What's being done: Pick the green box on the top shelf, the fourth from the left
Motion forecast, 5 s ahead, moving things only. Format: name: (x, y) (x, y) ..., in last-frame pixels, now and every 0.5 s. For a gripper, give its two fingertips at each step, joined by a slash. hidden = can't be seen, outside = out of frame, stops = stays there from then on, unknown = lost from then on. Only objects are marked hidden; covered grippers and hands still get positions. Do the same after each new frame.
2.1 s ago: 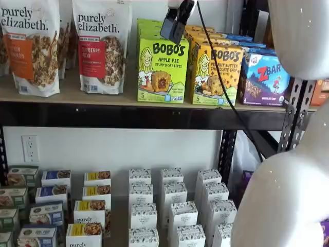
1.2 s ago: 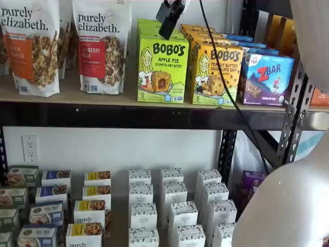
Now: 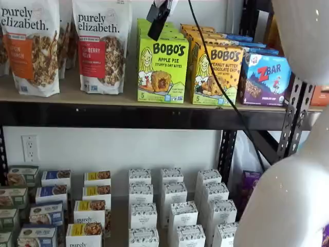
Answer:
black two-finger gripper: (153, 39)/(150, 21) (152, 47)/(149, 29) (155, 52)/(152, 35) (155, 54)/(152, 36) (155, 57)/(151, 38) (155, 60)/(151, 40) (153, 60)/(151, 42) (152, 61)/(150, 43) (151, 60)/(149, 45) stops

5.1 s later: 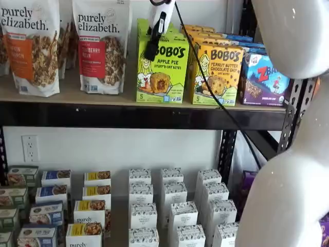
green Bobo's apple pie box: (161, 70) (161, 70) (161, 69) (161, 64) (165, 56) (168, 47) (173, 42) (181, 43) (186, 44) (188, 46) (190, 48)
black two-finger gripper: (149, 59)/(149, 47) (149, 59)/(149, 47) (149, 57)/(149, 45) (152, 49)/(152, 38) (158, 37)/(157, 27) (164, 26)/(162, 17) (171, 18)/(168, 10) (180, 18)/(175, 11) (185, 19)/(180, 12) (186, 21)/(181, 14) (187, 23)/(182, 15)

